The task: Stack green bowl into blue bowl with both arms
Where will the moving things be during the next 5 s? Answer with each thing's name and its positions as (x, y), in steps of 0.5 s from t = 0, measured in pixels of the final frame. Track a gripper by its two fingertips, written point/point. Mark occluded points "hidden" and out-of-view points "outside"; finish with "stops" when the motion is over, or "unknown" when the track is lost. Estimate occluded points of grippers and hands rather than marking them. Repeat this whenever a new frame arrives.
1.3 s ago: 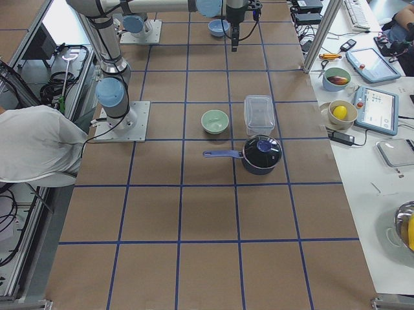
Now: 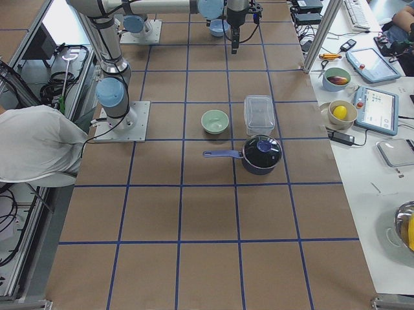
blue bowl: (219, 28) (219, 28) (219, 28) (220, 34) (222, 41) (222, 50) (222, 61) (222, 65) stops
left gripper: (213, 17)/(213, 14) (213, 26)/(213, 23) (214, 35)/(214, 32) (217, 42)/(217, 39) (220, 48)/(220, 46) (222, 54)/(222, 51) (224, 61)/(224, 57) (228, 41)/(228, 37) (230, 15)/(230, 12) outside outside
right gripper: (234, 54)/(235, 50) (234, 54)/(235, 50) (234, 54)/(235, 50) (234, 55)/(235, 50) (234, 55)/(235, 50) (234, 58)/(236, 53) (235, 61)/(237, 57) (233, 78)/(236, 73) (228, 101)/(231, 96) (220, 119)/(222, 113) (213, 135)/(214, 129)

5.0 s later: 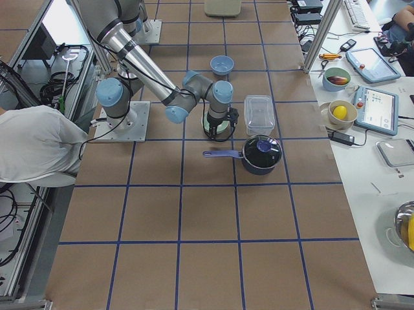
green bowl: (215, 121) (218, 108) (222, 94) (223, 74) (223, 56) (223, 59) (222, 63) stops
right gripper: (213, 136)/(214, 130) (218, 122)/(219, 117) (223, 108)/(223, 104) (226, 85)/(226, 82) (227, 65)/(228, 62) (226, 69)/(227, 65) (226, 72)/(227, 69) (226, 67)/(227, 63) (224, 54)/(225, 50) (224, 43)/(225, 38) (228, 49)/(229, 45)

